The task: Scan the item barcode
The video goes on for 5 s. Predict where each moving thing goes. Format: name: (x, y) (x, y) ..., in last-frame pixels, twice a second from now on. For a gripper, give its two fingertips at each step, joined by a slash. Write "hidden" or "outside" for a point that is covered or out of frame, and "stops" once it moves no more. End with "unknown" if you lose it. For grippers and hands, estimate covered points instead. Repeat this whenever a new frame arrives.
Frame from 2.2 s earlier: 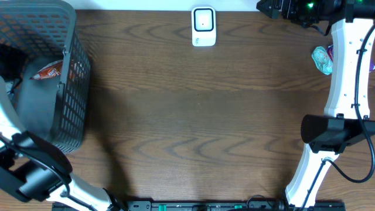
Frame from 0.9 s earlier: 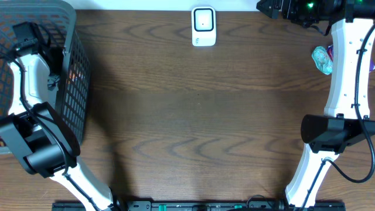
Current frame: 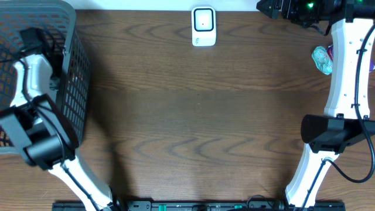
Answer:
small orange packet: hidden (17, 28) (103, 57) (190, 87) (197, 110) (195, 111) (195, 111) (195, 112) (195, 113) (195, 114) (204, 119)
robot's left gripper: (66, 81)/(67, 80) (10, 41)/(11, 39) (126, 49)/(128, 48) (194, 83)/(197, 83) (178, 91)/(201, 86) (101, 63)/(128, 46) (98, 89)/(125, 70) stops
robot's right gripper: (258, 7)/(280, 13) (258, 7)/(280, 13) (258, 7)/(280, 13) (258, 7)/(280, 13) (258, 7)/(280, 13) outside (210, 49)/(233, 40) (195, 111)/(201, 89) (192, 113)/(196, 97) (195, 108)/(200, 103) (205, 120)/(225, 111)

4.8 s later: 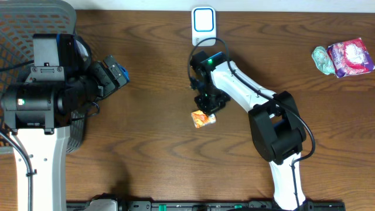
small orange packet: (203, 118) (206, 120) (205, 120) (205, 115) (206, 112) (205, 112) hidden hidden hidden hidden (303, 63)
robot's right gripper: (208, 116)/(213, 113) (200, 112)/(216, 94) (204, 124)/(205, 115) (206, 112)/(206, 112) (201, 103)/(221, 94) (208, 115)/(213, 111) (218, 67)/(218, 67) (213, 12)/(213, 12) (227, 24)/(227, 24) (314, 47)/(314, 47) (308, 58)/(336, 61)

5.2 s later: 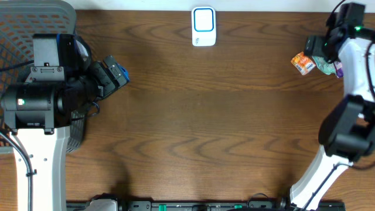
red wrapped candy bar: hidden hidden hidden (52, 69) (52, 69) (52, 69) (70, 68) (100, 65) (130, 62) (197, 82) (203, 95)
robot's left gripper: (98, 89)/(125, 70) (98, 89)/(125, 70) (112, 65)/(135, 47) (12, 50)/(32, 19) (14, 73)/(21, 45) (44, 87)/(52, 63) (51, 86)/(54, 79) (13, 60)/(14, 59) (128, 51)/(129, 50) (199, 79)/(201, 79) (196, 86)/(214, 83)
robot's right gripper: (310, 46)/(339, 51) (310, 30)/(341, 37) stops

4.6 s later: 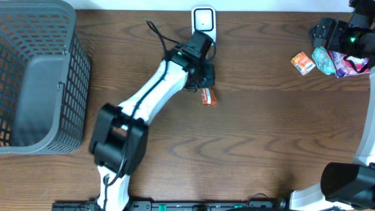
red wrapped candy bar: (206, 85) (202, 97) (201, 103) (201, 103) (201, 103) (201, 103) (200, 103) (201, 102) (216, 99) (236, 98) hidden
robot's left gripper: (205, 82)/(206, 82) (191, 78)/(209, 74) (88, 79)/(114, 60) (84, 86)/(110, 66) stops
robot's right gripper: (310, 31)/(340, 38) (310, 31)/(340, 38) (310, 30)/(340, 37) (276, 38)/(300, 42) (214, 77)/(235, 72) (213, 89)/(237, 89) (196, 101)/(216, 102) (198, 108)/(198, 108) (219, 98)/(219, 98) (252, 92)/(252, 92) (248, 92)/(248, 92)

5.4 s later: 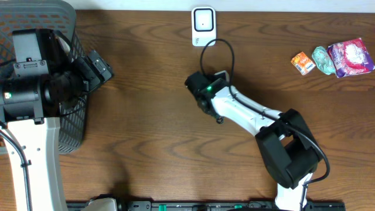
red wrapped candy bar: hidden (227, 105) (227, 105) (227, 105) (227, 105) (227, 105) (227, 105) (227, 105) (221, 77) (214, 50) (206, 16)
robot's right gripper: (234, 101)/(234, 101) (200, 101)/(214, 96) (220, 81)/(248, 75) (225, 90)/(248, 80) (231, 89)/(255, 81) (230, 96)/(252, 91) (228, 96)/(249, 91) (226, 98)/(248, 92) (221, 108)/(234, 104) (213, 49)/(213, 49) (207, 16)/(207, 16)

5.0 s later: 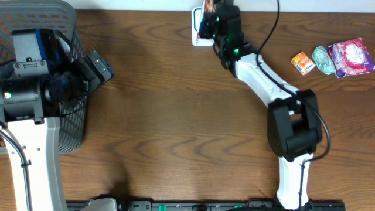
red wrapped candy bar: (206, 16) (258, 28) (312, 59) stops
robot's right gripper: (207, 16)/(207, 16) (265, 24)/(265, 24) (306, 48)/(330, 51) (293, 36)/(325, 44) (273, 77)/(309, 82) (274, 109)/(308, 117) (274, 116)/(308, 123) (274, 114)/(308, 122) (277, 107)/(311, 112) (278, 116)/(311, 116) (278, 116)/(311, 115)

